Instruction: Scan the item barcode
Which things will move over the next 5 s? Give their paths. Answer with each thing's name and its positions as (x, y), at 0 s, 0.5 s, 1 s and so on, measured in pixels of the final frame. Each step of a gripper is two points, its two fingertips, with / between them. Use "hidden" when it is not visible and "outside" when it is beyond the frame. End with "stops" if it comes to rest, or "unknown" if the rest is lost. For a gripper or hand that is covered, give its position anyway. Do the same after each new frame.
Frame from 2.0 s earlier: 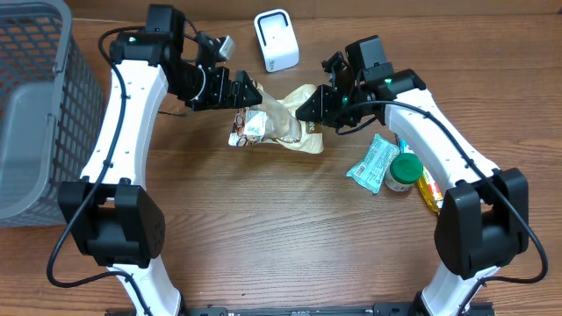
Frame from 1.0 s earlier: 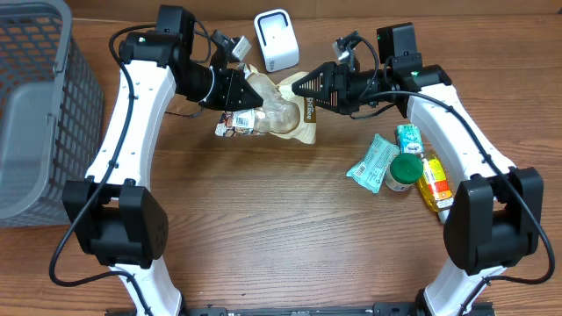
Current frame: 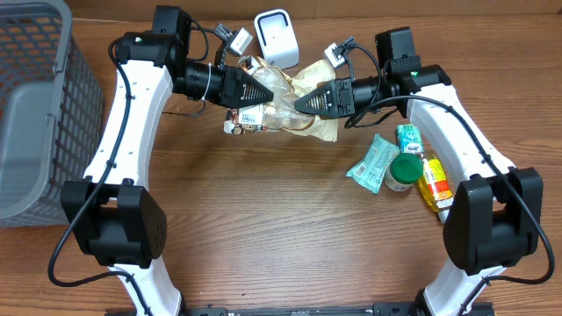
beige and brown snack pouch: (283, 102) (283, 104) (284, 73) (278, 4) hidden (292, 18) (288, 20) (285, 25) (291, 33) (312, 77) (308, 164)
robot's left gripper: (272, 96)/(272, 96) (253, 84)/(276, 90) (192, 63)/(227, 54) (132, 70)/(168, 51) stops
robot's right gripper: (298, 107)/(299, 107) (297, 107)/(299, 107) (299, 87)/(303, 86) (277, 11)/(284, 5) (282, 19)/(288, 13) (283, 18)/(288, 12) (284, 29)/(288, 23) (283, 42)/(287, 37) (281, 38)/(286, 34) (315, 89)/(321, 86) (310, 137)/(347, 126)

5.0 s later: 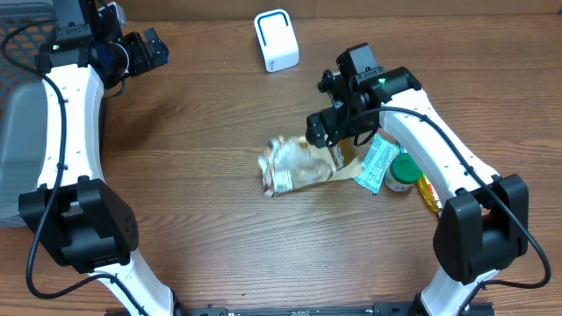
robot's left gripper: (131, 70)/(167, 52) (131, 70)/(167, 52) (131, 70)/(167, 52) (131, 70)/(167, 52) (131, 70)/(167, 52) (130, 68)/(166, 50) (62, 31)/(119, 15) (80, 81)/(134, 63) (94, 118)/(148, 100) (117, 148)/(169, 133) (124, 110)/(178, 110)
robot's right gripper: (310, 137)/(347, 126) (310, 111)/(349, 103) stops

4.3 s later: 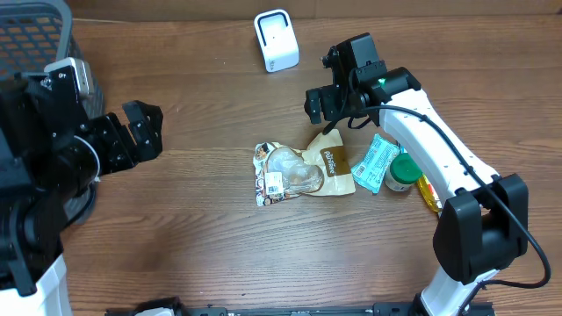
robot's left gripper: (104, 131)/(158, 114) (132, 134)/(183, 126) (110, 127)/(171, 136) (107, 176)/(170, 190) (131, 170)/(182, 175) (151, 185)/(198, 185) stops
robot's right gripper: (309, 108)/(348, 101) (309, 108)/(348, 101) (309, 108)/(348, 101) (309, 108)/(348, 101) (309, 108)/(348, 101) (309, 108)/(348, 101) (309, 108)/(348, 101) (309, 108)/(348, 101) (309, 108)/(348, 101) (309, 109)/(348, 102) (357, 79)/(412, 67)

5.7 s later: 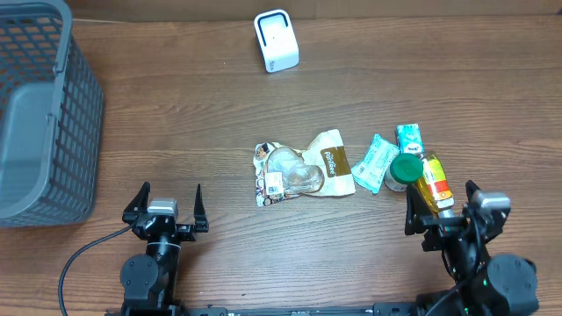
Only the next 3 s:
robot's right gripper: (413, 186)/(464, 183) (423, 173)/(478, 162) (430, 186)/(490, 170) (396, 175)/(443, 165) (389, 181)/(433, 173) (394, 180)/(438, 173) (394, 180)/(438, 173)

